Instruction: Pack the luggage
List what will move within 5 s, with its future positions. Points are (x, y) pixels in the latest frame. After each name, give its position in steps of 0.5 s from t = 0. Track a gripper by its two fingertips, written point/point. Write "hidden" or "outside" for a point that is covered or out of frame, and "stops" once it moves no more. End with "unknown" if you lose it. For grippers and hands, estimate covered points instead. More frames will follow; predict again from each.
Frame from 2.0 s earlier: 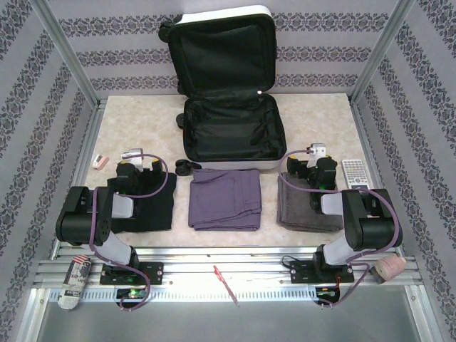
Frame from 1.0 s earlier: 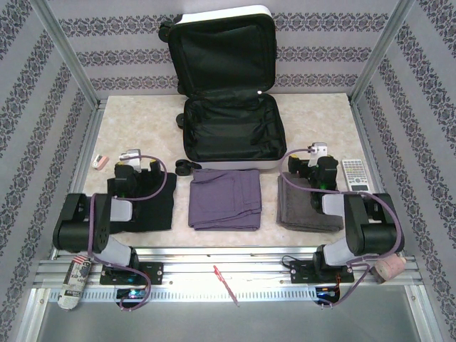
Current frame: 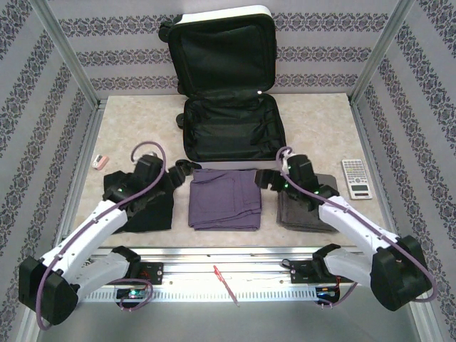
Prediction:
folded purple garment: (225, 199) (225, 199) (225, 199) (225, 198) (224, 193) (223, 188) (228, 159) (233, 129) stops
robot's left gripper: (158, 183)/(179, 174) (176, 209)/(196, 202) (186, 207)/(204, 202) (191, 207)/(207, 202) (200, 205)/(204, 204) (203, 193)/(205, 192) (206, 159)/(207, 158) (217, 125)/(218, 125) (213, 114)/(216, 114) (195, 115)/(212, 111) (152, 137)/(175, 133)
robot's right gripper: (259, 174)/(278, 176) (252, 194)/(270, 198) (247, 197)/(263, 201) (243, 197)/(257, 201) (245, 200)/(248, 201) (242, 192)/(244, 192) (245, 155)/(247, 155) (246, 121)/(248, 121) (248, 110)/(250, 111) (252, 111)/(264, 114) (247, 113)/(261, 115)

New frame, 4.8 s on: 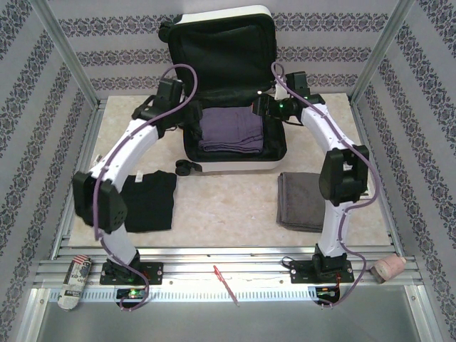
robot's left gripper: (176, 114)/(196, 111) (144, 178)/(165, 173) (149, 206)/(168, 199) (158, 197)/(174, 189) (136, 190)/(152, 178) (113, 201)/(127, 187) (103, 204)/(117, 190) (107, 209)/(120, 195) (115, 213)/(126, 200) stops
robot's right gripper: (254, 110)/(267, 113) (232, 125)/(245, 125) (205, 154)/(216, 151) (193, 169)/(203, 165) (187, 177)/(198, 174) (177, 186)/(188, 184) (168, 190)/(181, 188) (169, 193)/(182, 191) (162, 193)/(175, 191) (156, 196)/(170, 194) (157, 197)/(163, 196)

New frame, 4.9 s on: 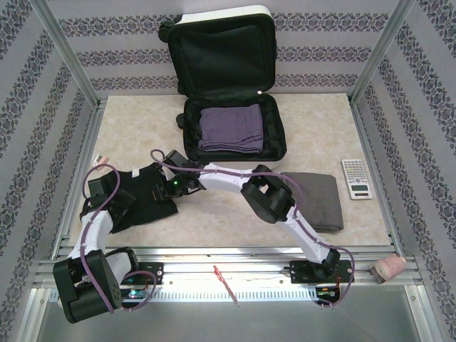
folded black shirt: (142, 197) (144, 195) (150, 180) (151, 184) (153, 184) (155, 184) (153, 182) (150, 171) (163, 147) (195, 124) (221, 115)
robot's left gripper: (119, 213)/(129, 199) (118, 208)/(129, 194) (117, 204)/(129, 188) (124, 202)/(135, 189) (126, 197)/(138, 186) (135, 191)/(146, 184) (137, 186)/(139, 185) (130, 168)/(132, 167) (144, 152)/(146, 151) (180, 117)/(182, 116) (203, 112)/(205, 111)
robot's right gripper: (157, 197)/(164, 196) (163, 192)/(163, 191) (166, 171)/(166, 171) (167, 175)/(167, 175) (167, 177)/(167, 176) (166, 177)/(167, 177) (167, 178)/(167, 177) (165, 166)/(165, 166) (177, 147)/(178, 146) (213, 120)/(214, 120) (243, 113)/(244, 113)

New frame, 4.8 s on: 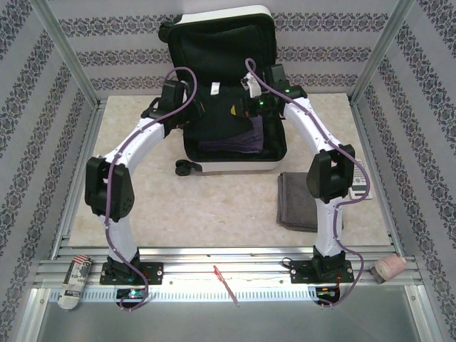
folded black shirt: (219, 113) (224, 118) (229, 123) stops
folded gray towel: (309, 202) (309, 202) (309, 202) (309, 202) (309, 202) (309, 202) (309, 202) (309, 202) (309, 202) (297, 201) (279, 198)
robot's left gripper: (197, 110)/(199, 109) (206, 118)/(212, 115) (198, 114)/(210, 108) (206, 130)/(220, 125) (210, 138)/(224, 134) (206, 133)/(222, 130) (202, 127)/(220, 127) (208, 131)/(226, 133) (211, 137)/(228, 140) (210, 136)/(226, 139) (214, 153)/(230, 156)
robot's right gripper: (234, 111)/(235, 111) (247, 121)/(248, 121) (255, 121)/(267, 122) (232, 113)/(242, 114) (236, 120)/(244, 124) (249, 118)/(258, 122) (261, 136)/(272, 139) (274, 144)/(287, 147) (285, 171)/(300, 177) (272, 192)/(287, 198) (244, 186)/(257, 190)

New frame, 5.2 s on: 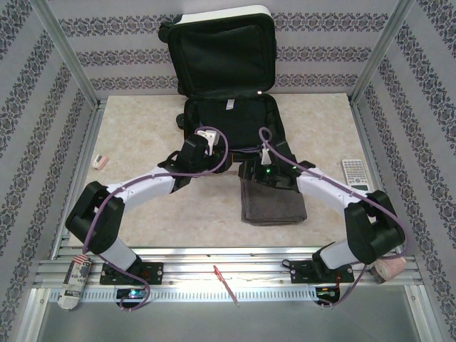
folded purple garment: (231, 130) (238, 132) (239, 135) (237, 138) stops
folded black shirt: (229, 123) (237, 125) (238, 128) (236, 132) stops
folded gray towel: (273, 197) (273, 197) (275, 199) (274, 205) (269, 208) (266, 209) (266, 209) (266, 208) (266, 208) (266, 207) (263, 197)
white suitcase with black lining: (228, 89) (229, 91) (229, 94) (229, 97) stops
robot's left gripper: (214, 155)/(230, 158) (232, 160)/(247, 163) (235, 163)/(250, 165) (226, 169)/(244, 171) (224, 170)/(242, 173) (220, 172)/(238, 175) (215, 193)/(234, 193) (233, 208)/(250, 205) (237, 214)/(254, 211) (247, 212)/(252, 211) (251, 208)/(253, 208)
robot's right gripper: (241, 173)/(254, 177) (275, 175)/(290, 178) (281, 180)/(297, 185) (288, 185)/(304, 191) (279, 198)/(294, 203) (275, 199)/(285, 202) (275, 199)/(284, 202) (275, 199)/(284, 201) (273, 198)/(282, 201) (272, 198)/(275, 199) (267, 189)/(269, 190)

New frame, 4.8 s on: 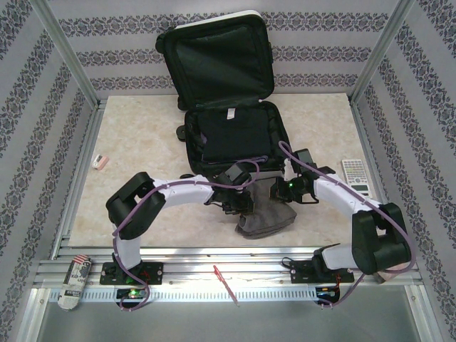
folded gray towel: (266, 207) (255, 177) (244, 148) (231, 139) stops
robot's left gripper: (248, 212)/(251, 211) (250, 194)/(253, 194) (232, 156)/(234, 156) (215, 142)/(223, 140) (207, 127)/(221, 125) (213, 126)/(227, 124) (214, 134)/(227, 133) (219, 138)/(231, 137) (218, 136)/(231, 134) (195, 129)/(211, 128) (181, 149)/(195, 149)
robot's right gripper: (271, 196)/(272, 196) (266, 178)/(267, 178) (247, 136)/(248, 136) (239, 128)/(240, 128) (248, 132)/(249, 132) (250, 126)/(259, 129) (243, 125)/(250, 127) (240, 136)/(245, 138) (242, 135)/(247, 137) (252, 124)/(259, 126) (269, 93)/(280, 95)

